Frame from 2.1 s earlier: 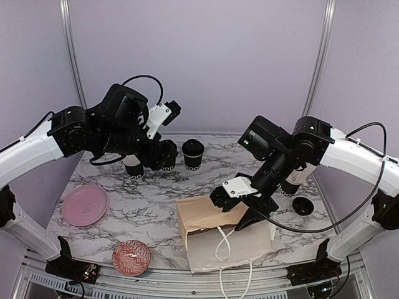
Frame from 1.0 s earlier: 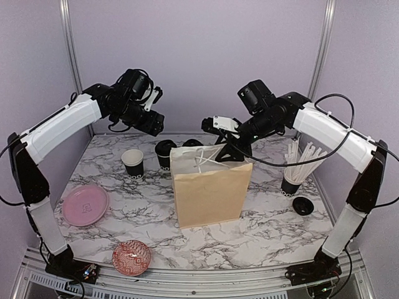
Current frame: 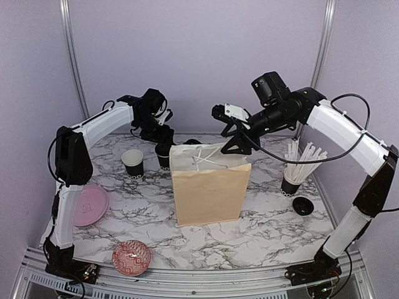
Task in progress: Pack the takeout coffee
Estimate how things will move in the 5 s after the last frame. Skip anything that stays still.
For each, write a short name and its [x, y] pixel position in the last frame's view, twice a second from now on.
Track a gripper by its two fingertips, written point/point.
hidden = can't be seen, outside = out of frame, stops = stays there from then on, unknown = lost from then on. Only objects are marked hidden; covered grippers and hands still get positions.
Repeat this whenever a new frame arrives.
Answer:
brown paper bag: [209, 184] [209, 184] [209, 184] [209, 184] [209, 184] [208, 184] [208, 184] [210, 186] [223, 186] [225, 189] [223, 191]
black lidded coffee cup: [166, 155] [166, 155] [166, 155] [164, 154] [157, 161] [148, 181] [153, 194] [159, 200] [160, 205] stops
robot's left gripper: [156, 141]/[172, 145] [158, 143]/[173, 148] [158, 144]/[175, 150] [158, 147]/[172, 152] [144, 147]/[160, 154] [136, 165]/[152, 173] [143, 177]/[158, 185] [149, 183]/[164, 194] [151, 187]/[167, 200] stops
robot's right gripper: [223, 151]/[223, 136] [223, 151]/[223, 136] [223, 152]/[224, 137] [224, 154]/[224, 139] [222, 157]/[223, 143] [220, 147]/[220, 133] [214, 156]/[214, 144] [219, 156]/[218, 155] [231, 157]/[231, 156] [233, 162]/[233, 162] [233, 163]/[233, 163]

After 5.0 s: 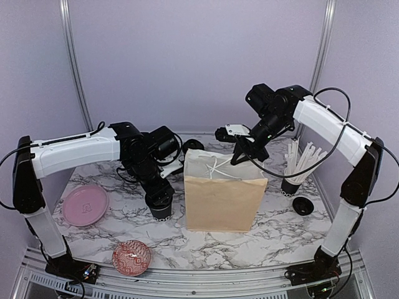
brown paper bag: [223, 191] [222, 191] [223, 176] [219, 174] [219, 175] [219, 175] [219, 175] [236, 185] [237, 186] [236, 183] [232, 178]
black lidded coffee cup: [160, 205] [160, 205] [160, 204] [160, 204] [160, 204] [160, 205] [160, 207] [181, 222] [171, 222] [175, 227] [186, 231]
robot's left gripper: [154, 187]/[167, 203] [153, 188]/[164, 201] [151, 186]/[161, 198] [156, 183]/[170, 204] [148, 179]/[164, 194] [151, 188]/[166, 202] [153, 191]/[166, 204] [176, 203]/[187, 221] [164, 204]/[175, 222] [169, 207]/[179, 228] [191, 213]/[199, 236]
robot's right gripper: [233, 163]/[233, 163] [232, 162]/[232, 161] [235, 144]/[235, 144] [234, 144]/[234, 138] [242, 137]/[242, 125] [245, 139]/[245, 127] [245, 139]/[246, 126] [259, 131]/[262, 116] [260, 170]/[254, 148] [243, 173]/[241, 164] [224, 153]/[224, 153]

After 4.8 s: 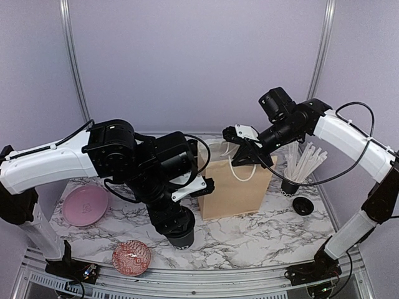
brown paper bag: [234, 180] [229, 175] [224, 171] stops
black lidded coffee cup: [180, 229] [193, 233] [206, 236] [211, 238] [211, 238] [211, 238] [211, 238] [211, 237] [209, 237] [208, 237] [211, 219]
robot's left gripper: [174, 208]/[183, 231] [205, 218]/[212, 241] [213, 220]/[219, 246] [194, 181]/[205, 215] [146, 134]/[175, 145] [135, 133]/[165, 140] [135, 134]/[164, 141] [136, 136]/[166, 144] [138, 137]/[167, 145] [139, 138]/[168, 146] [147, 130]/[175, 139]
robot's right gripper: [233, 164]/[232, 164] [220, 151]/[220, 144] [237, 143]/[236, 127] [257, 179]/[254, 162] [224, 228]/[214, 208] [217, 240]/[206, 218] [217, 243]/[205, 222] [217, 243]/[206, 221] [218, 244]/[206, 222] [215, 243]/[204, 223] [218, 242]/[207, 223]

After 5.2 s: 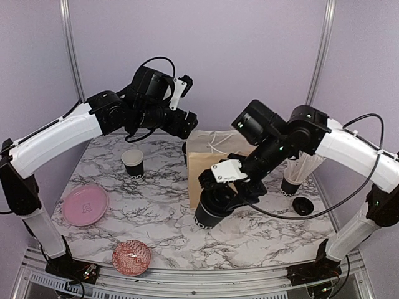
brown paper bag: [222, 169] [222, 169] [222, 169] [222, 169] [224, 171] [224, 174] [220, 179] [214, 184] [215, 188] [217, 189] [231, 203]
black lidded coffee cup: [213, 207] [236, 154] [244, 108] [248, 106] [244, 118] [245, 131] [241, 148] [235, 166] [231, 189] [236, 194] [247, 199]
cardboard cup carrier: hidden hidden hidden hidden hidden hidden hidden hidden [216, 193] [217, 194] [225, 200]
robot's left gripper: [171, 112]/[195, 124] [202, 120]/[216, 131] [200, 111]/[218, 124] [202, 129]/[216, 143] [204, 138]/[210, 145] [209, 143]/[209, 143] [204, 151]/[204, 151] [199, 152]/[199, 152] [200, 143]/[206, 158] [183, 122]/[196, 143] [194, 141]/[208, 154]
robot's right gripper: [226, 210]/[215, 186] [257, 159]/[251, 132] [264, 110]/[265, 85] [262, 111]/[266, 90] [255, 123]/[258, 102] [255, 132]/[257, 111] [250, 154]/[245, 131] [244, 171]/[237, 149] [242, 192]/[232, 170] [243, 202]/[233, 179] [260, 209]/[251, 187]

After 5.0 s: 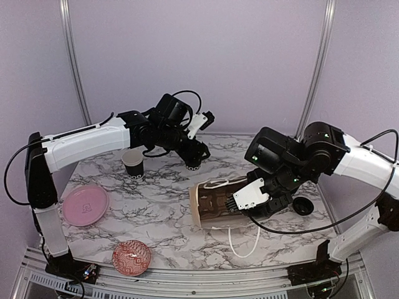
brown paper bag: [232, 204] [234, 209] [236, 211] [237, 214] [238, 212] [237, 210] [236, 206] [232, 208] [225, 213] [223, 214] [221, 213]
black lidded coffee cup: [248, 199] [252, 199] [248, 201] [246, 205] [242, 206] hidden hidden hidden hidden hidden hidden
cardboard cup carrier: [226, 201] [231, 204] [231, 205] [232, 208] [231, 208] [230, 207] [228, 207] [225, 213] hidden hidden hidden
robot's left gripper: [195, 143]/[208, 155] [201, 155]/[214, 166] [209, 169]/[220, 178] [213, 173]/[223, 181] [215, 181]/[224, 189] [215, 182]/[225, 190] [215, 182]/[224, 189] [201, 182]/[211, 189] [191, 172]/[202, 179] [180, 158]/[192, 165] [180, 133]/[192, 141]
robot's right gripper: [260, 209]/[251, 186] [261, 215]/[252, 193] [257, 215]/[250, 194] [258, 218]/[252, 197] [253, 212]/[249, 191] [252, 211]/[247, 191] [247, 210]/[242, 190] [242, 211]/[236, 191] [239, 218]/[231, 199] [233, 220]/[225, 202] [225, 219]/[220, 199]

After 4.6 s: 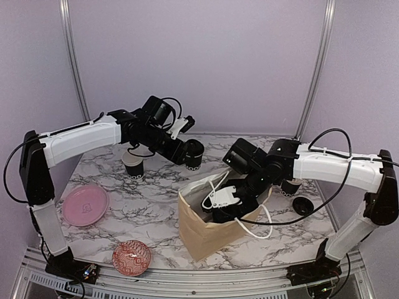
brown paper bag: [223, 214] [221, 212] [225, 207] [235, 195] [238, 191] stops
black lidded coffee cup: [193, 154] [193, 154] [193, 154] [193, 154] [193, 154] [193, 154] [193, 155] [190, 157] [183, 165] [178, 196] [175, 208]
robot's left gripper: [180, 153]/[193, 159] [180, 131]/[190, 139] [179, 142]/[189, 153] [173, 134]/[189, 143] [179, 130]/[196, 137] [183, 140]/[200, 146] [184, 144]/[200, 150] [185, 144]/[199, 151] [176, 146]/[190, 154] [174, 177]/[186, 190] [170, 192]/[184, 208]
robot's right gripper: [231, 221]/[224, 203] [225, 218]/[220, 199] [233, 223]/[224, 198] [240, 199]/[236, 174] [239, 188]/[234, 163] [240, 188]/[233, 163] [240, 189]/[232, 164] [240, 188]/[233, 164] [238, 177]/[233, 153] [239, 171]/[231, 145] [239, 159]/[231, 131]

